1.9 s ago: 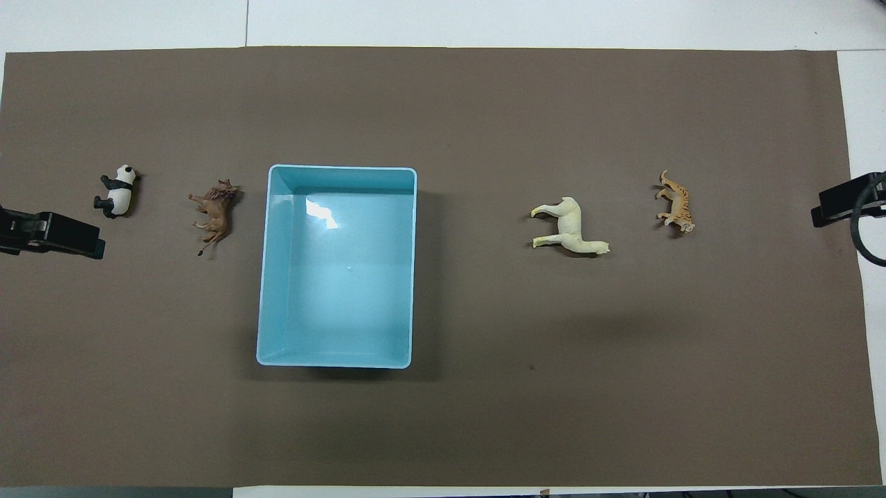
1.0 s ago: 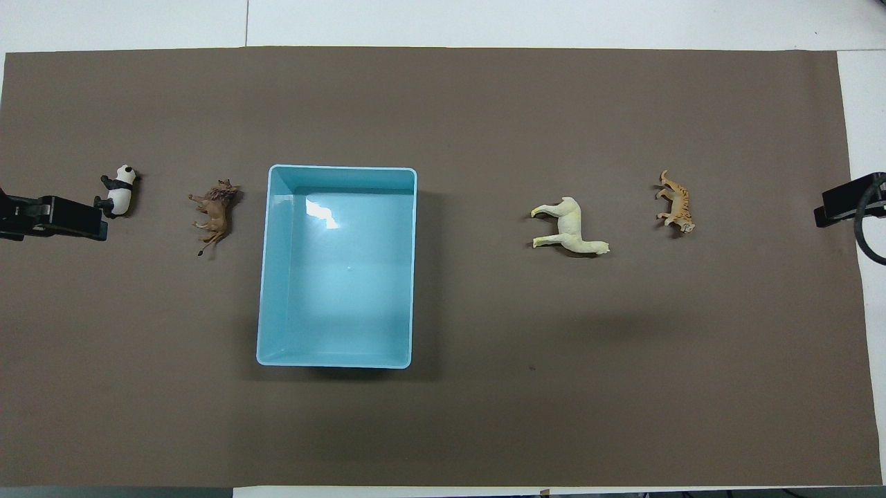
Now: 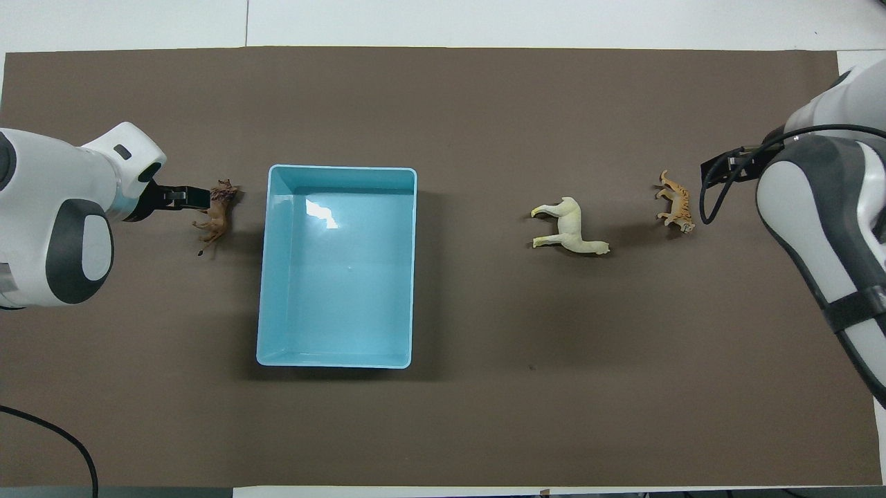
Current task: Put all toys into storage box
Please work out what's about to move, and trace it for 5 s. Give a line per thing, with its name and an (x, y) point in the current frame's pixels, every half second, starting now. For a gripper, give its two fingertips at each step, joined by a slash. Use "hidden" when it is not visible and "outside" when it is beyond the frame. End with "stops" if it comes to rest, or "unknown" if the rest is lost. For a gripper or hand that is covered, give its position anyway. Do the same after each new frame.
brown toy lion: (215, 213) (215, 213) (215, 213) (213, 211) (206, 201) (197, 168) (306, 220) (360, 271) (360, 271) (360, 271) hidden
orange toy tiger: (676, 205) (676, 205) (676, 205) (676, 205) (676, 205) (676, 205) (676, 205) (656, 175) (551, 177) hidden hidden
robot's left gripper: (200, 198)/(146, 200) (213, 210)/(162, 211) (227, 216)/(178, 216) (230, 218)/(189, 218) (226, 212)/(209, 211) (202, 173)/(182, 176) (336, 228)/(302, 233) (263, 190)/(203, 193) (132, 163)/(76, 156) (132, 164)/(81, 156) (141, 182)/(93, 176)
robot's right gripper: (765, 180)/(707, 183) (718, 191)/(668, 193) (705, 200)/(657, 202) (699, 206)/(652, 207) (695, 201)/(655, 202) (686, 203)/(661, 203) (679, 203)/(662, 203) (683, 169)/(662, 170) (477, 188)/(450, 186) (347, 241)/(325, 241) (368, 257)/(320, 254)

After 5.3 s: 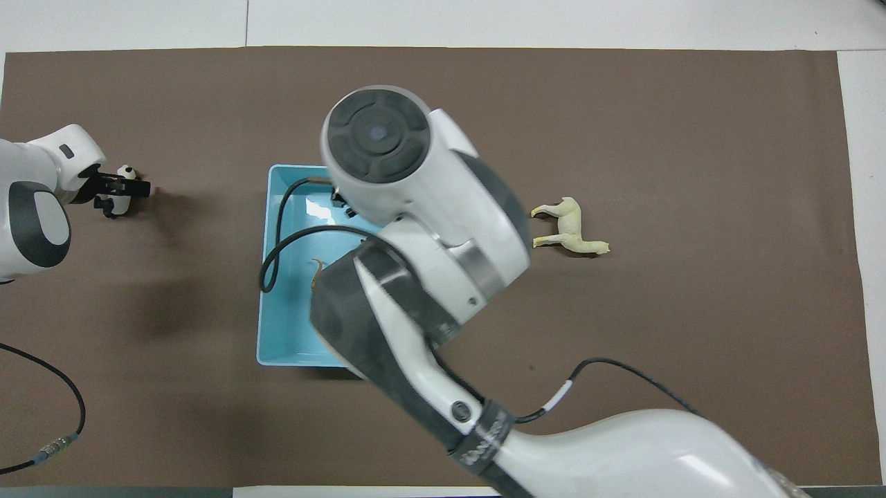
brown toy lion: hidden (363, 273) (363, 273) (363, 273) (362, 283) (364, 290) (364, 290) (364, 290) hidden hidden (370, 293)
orange toy tiger: (328, 293) (328, 293) (328, 293) (328, 293) (328, 293) (328, 293) (328, 293) (328, 293) (325, 298) (319, 308) (319, 310)
toy panda: (118, 192) (125, 192) (228, 207) (329, 222) (354, 231) (356, 216) (356, 216) (356, 216) hidden hidden (356, 216)
cream toy horse: (569, 228) hidden hidden (569, 228) (569, 228) (571, 221) (534, 201) (370, 213) (328, 242) (321, 268) (322, 267)
robot's left gripper: (142, 185)/(94, 178) (139, 187)/(111, 183) (174, 153)/(145, 156) (348, 210)/(318, 218) (346, 210)/(292, 227) (217, 202)/(149, 215) (134, 215)/(57, 222) (138, 211)/(62, 214) stops
robot's right gripper: (430, 214)/(367, 204) (568, 167)/(507, 168) (590, 210)/(539, 214) (591, 219)/(543, 223) (593, 221)/(546, 224) (580, 221)/(559, 223) (584, 191)/(559, 192) (381, 204)/(353, 203) (359, 234)/(322, 233) (421, 190)/(358, 176) (627, 108)/(562, 101)

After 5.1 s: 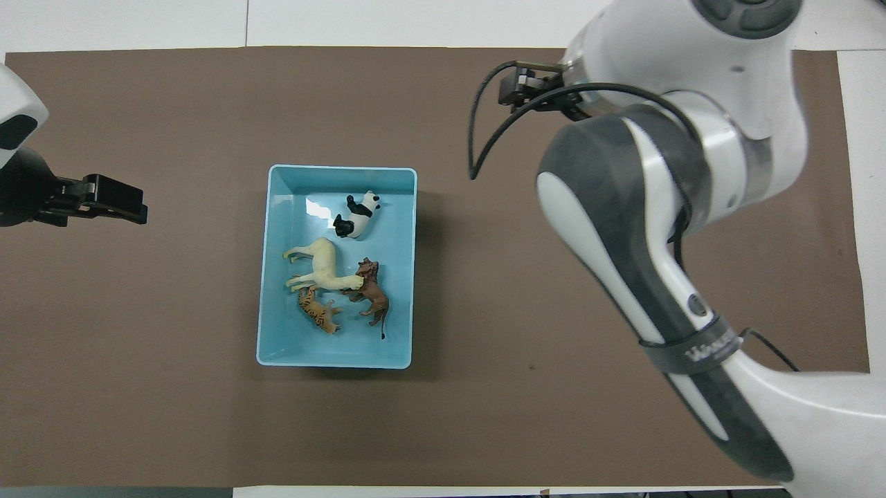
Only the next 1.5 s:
robot's right gripper: (651, 105)/(587, 100) (808, 127)/(740, 133) outside/(837, 213) outside/(862, 216)

